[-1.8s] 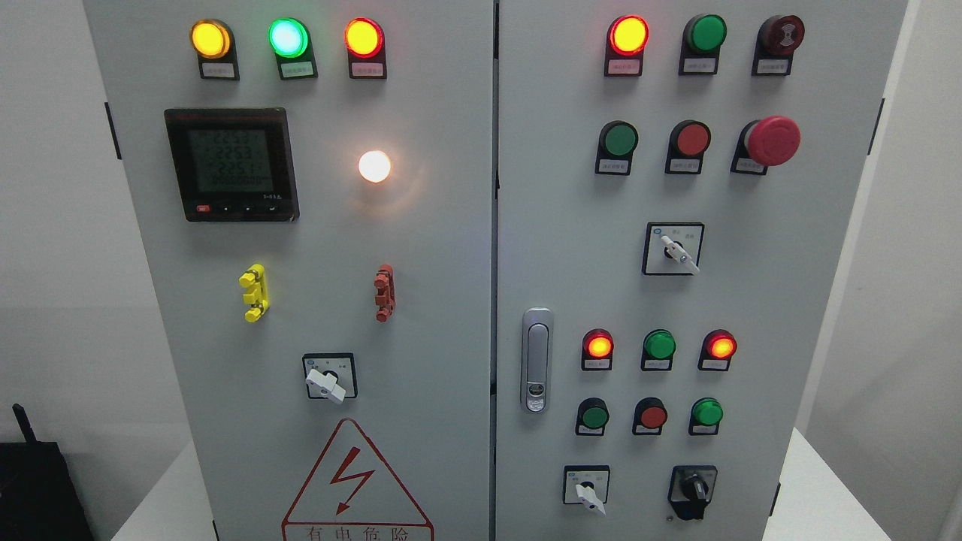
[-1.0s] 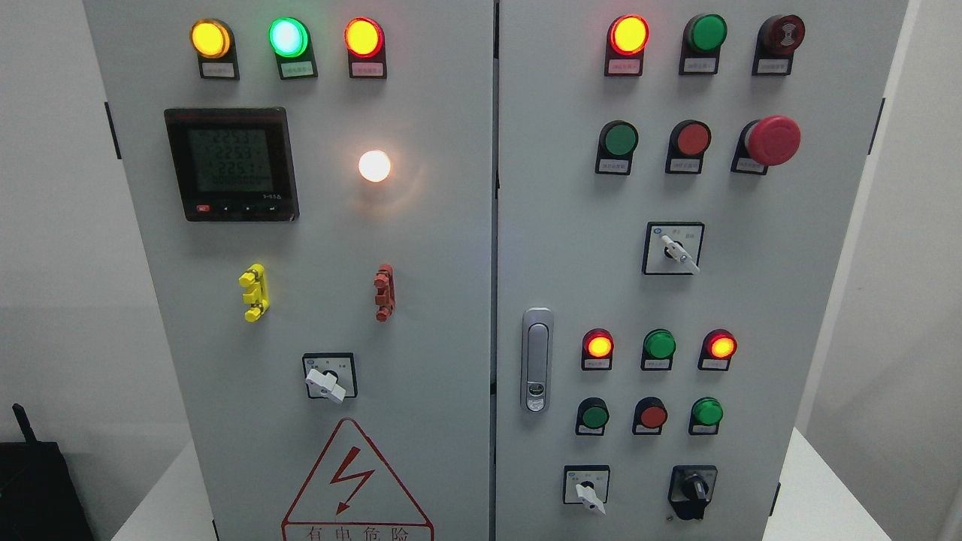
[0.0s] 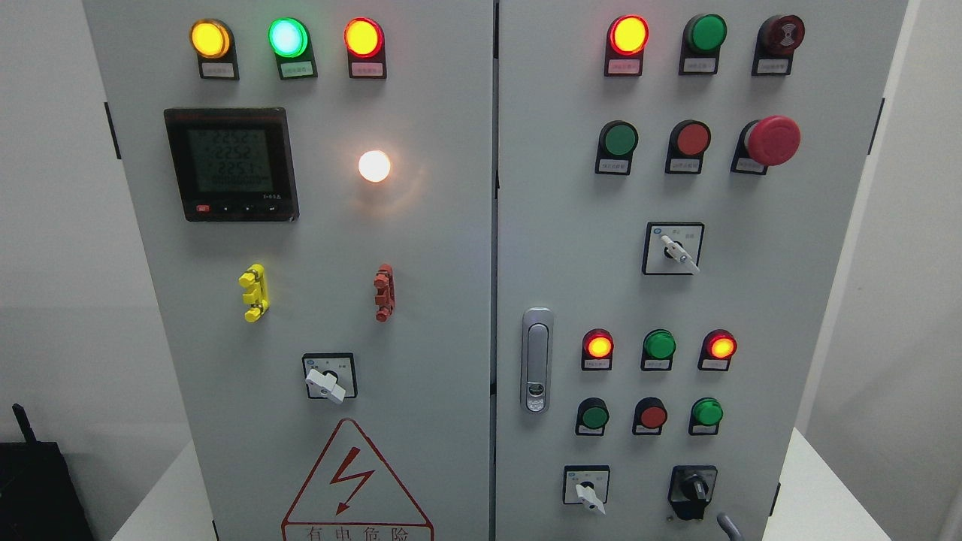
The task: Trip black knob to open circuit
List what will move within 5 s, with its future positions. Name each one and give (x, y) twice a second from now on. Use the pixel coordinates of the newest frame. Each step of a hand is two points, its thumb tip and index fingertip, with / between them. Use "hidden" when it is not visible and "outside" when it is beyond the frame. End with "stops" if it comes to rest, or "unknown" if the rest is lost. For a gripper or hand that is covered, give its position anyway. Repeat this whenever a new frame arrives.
robot hand: (709, 539)/(721, 517) (703, 539)/(715, 515) (697, 539)/(708, 513) (694, 539)/(705, 512) (691, 539)/(702, 512) (688, 539)/(699, 512) (685, 539)/(695, 512) stops

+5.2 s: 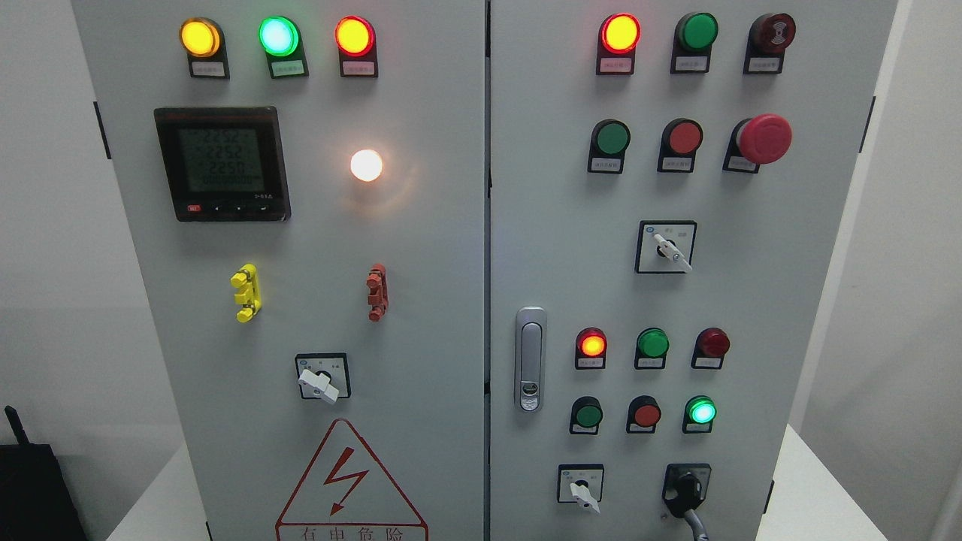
robot hand: (678, 539)/(688, 512) (678, 539)/(688, 512) (678, 539)/(688, 512) (679, 539)/(690, 512) (681, 539)/(691, 512) (686, 539)/(696, 512) (691, 539)/(701, 511) (696, 539)/(706, 508) (697, 539)/(708, 508) (703, 539)/(714, 518) outside

